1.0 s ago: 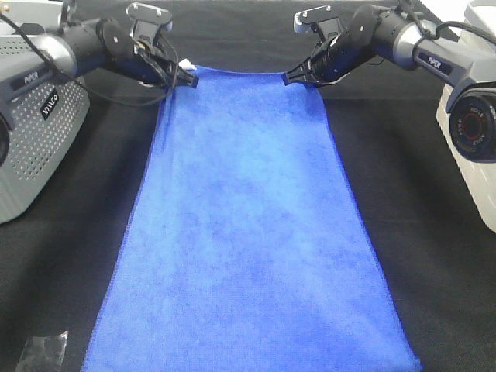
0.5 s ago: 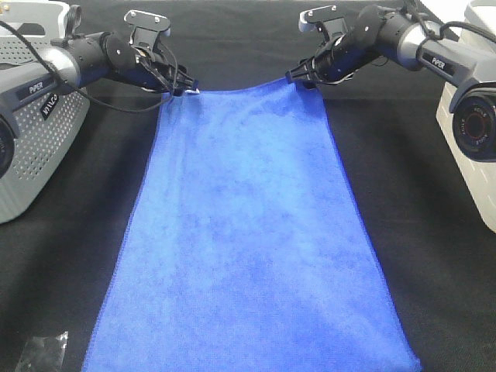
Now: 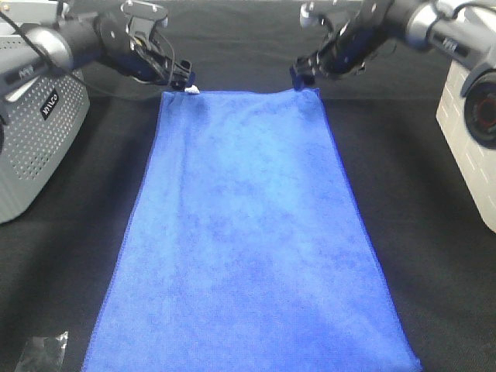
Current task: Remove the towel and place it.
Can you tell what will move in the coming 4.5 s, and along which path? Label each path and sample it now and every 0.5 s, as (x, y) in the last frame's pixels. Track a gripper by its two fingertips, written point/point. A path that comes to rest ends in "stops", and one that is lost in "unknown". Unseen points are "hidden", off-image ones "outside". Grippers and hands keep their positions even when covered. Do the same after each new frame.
left gripper: (181, 88)/(193, 80) (120, 37)/(168, 43) outside outside outside outside outside outside outside outside
right gripper: (295, 83)/(305, 88) (332, 15)/(380, 11) outside outside outside outside outside outside outside outside

